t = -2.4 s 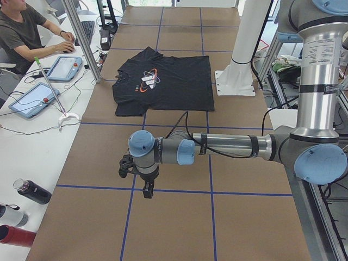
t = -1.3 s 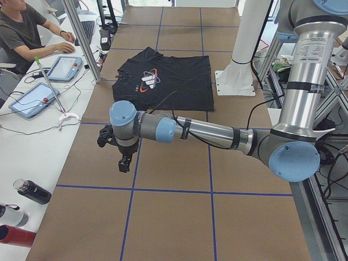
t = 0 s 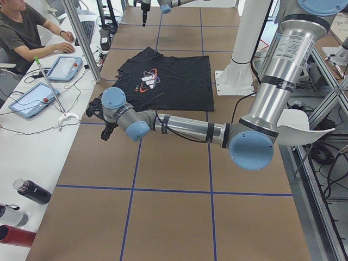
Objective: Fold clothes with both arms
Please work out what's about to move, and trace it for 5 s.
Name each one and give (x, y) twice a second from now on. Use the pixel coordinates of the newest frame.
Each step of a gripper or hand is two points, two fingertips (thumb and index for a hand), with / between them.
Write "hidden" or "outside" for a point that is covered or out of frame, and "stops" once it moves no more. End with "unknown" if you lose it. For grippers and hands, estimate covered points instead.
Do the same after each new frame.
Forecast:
robot's left gripper: (108, 137)/(117, 122) (111, 134)/(118, 120) (114, 127)/(120, 114) (115, 126)/(120, 112) stops
robot's right gripper: (145, 27)/(145, 22) (144, 38)/(143, 33) (147, 46)/(147, 41) (150, 50)/(149, 45) (150, 50)/(149, 45) (151, 50)/(150, 46) (150, 50)/(150, 47) (150, 50)/(150, 47) (150, 48)/(149, 48) (147, 44)/(147, 44) (146, 53)/(146, 53)

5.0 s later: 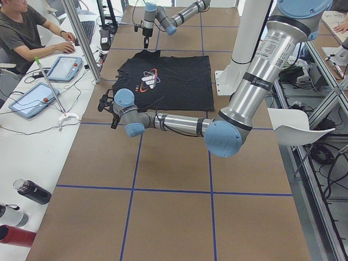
robot's left gripper: (115, 125)/(121, 111) (115, 125)/(121, 111) (115, 125)/(121, 111) (115, 125)/(121, 111) (115, 122)/(120, 108) (115, 116)/(119, 102) (116, 111)/(119, 98) (114, 112)/(117, 101) (114, 116)/(117, 106) (118, 115)/(120, 108) (119, 115)/(120, 110)
robot's right gripper: (146, 52)/(146, 52) (142, 61)/(142, 61) (138, 62)/(138, 62) (136, 62)/(136, 62) (135, 62)/(136, 59) (138, 54)/(140, 49) (144, 46)/(145, 42) stops

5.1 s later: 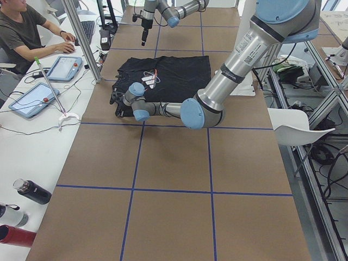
human hand on the right: (70, 41)/(74, 41) (71, 40)/(75, 40) (71, 39)/(76, 38) (75, 32)/(80, 29) (79, 24)/(85, 21) stops
robot's left gripper: (119, 115)/(120, 110) (119, 115)/(120, 111) (120, 113)/(120, 112) (119, 108)/(120, 108) (125, 101)/(125, 101) (131, 96)/(131, 96) (128, 87)/(128, 86) (129, 83)/(129, 83) (131, 82)/(131, 82) (130, 84)/(129, 75) (131, 81)/(130, 69)

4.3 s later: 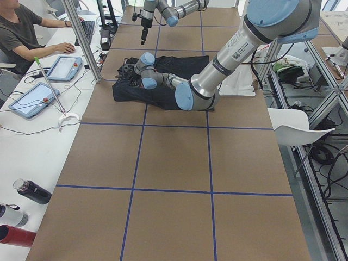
robot's left gripper: (130, 84)/(130, 80) (129, 82)/(128, 71) (133, 82)/(133, 70) (144, 86)/(143, 74) (154, 90)/(154, 77) (165, 98)/(165, 84) (171, 107)/(171, 93) (175, 112)/(176, 97) (176, 110)/(176, 95) stops
robot's right gripper: (144, 44)/(146, 40) (144, 44)/(145, 40) (144, 44)/(146, 40) (148, 44)/(150, 40) (158, 39)/(160, 35) (168, 34)/(170, 31) (180, 31)/(181, 28) (189, 33)/(190, 30) (198, 36)/(197, 33) (203, 45)/(202, 41) (204, 50)/(203, 46)

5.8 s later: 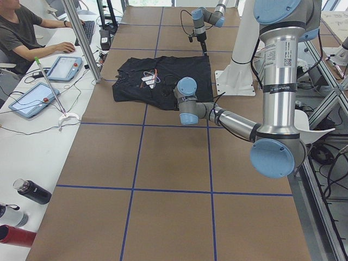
human hand on the left: (70, 45)/(76, 47) (70, 44)/(75, 47) (70, 35)/(75, 36) (71, 29)/(75, 30) (70, 37)/(75, 38) (70, 44)/(75, 46) (70, 45)/(74, 47) (69, 45)/(74, 46) (68, 44)/(73, 45) (68, 44)/(73, 43) (67, 43)/(72, 41)

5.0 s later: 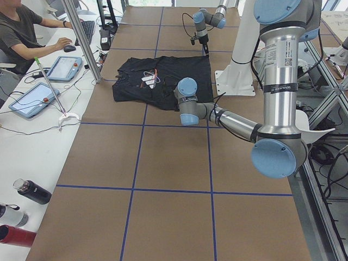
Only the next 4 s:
human hand on the left: (67, 43)/(72, 41) (67, 43)/(71, 41) (66, 42)/(71, 40) (69, 44)/(74, 45) (71, 46)/(76, 48) stops
robot's left gripper: (175, 106)/(176, 91) (175, 106)/(176, 91) (175, 105)/(176, 90) (176, 104)/(177, 89) (185, 101)/(184, 87) (197, 97)/(194, 83) (204, 99)/(200, 86) (207, 103)/(203, 91) (209, 106)/(205, 93)
robot's right gripper: (209, 57)/(209, 55) (209, 56)/(209, 56) (207, 54)/(207, 54) (206, 53)/(206, 53) (205, 51)/(205, 51) (202, 50)/(202, 50) (200, 48)/(200, 48) stops

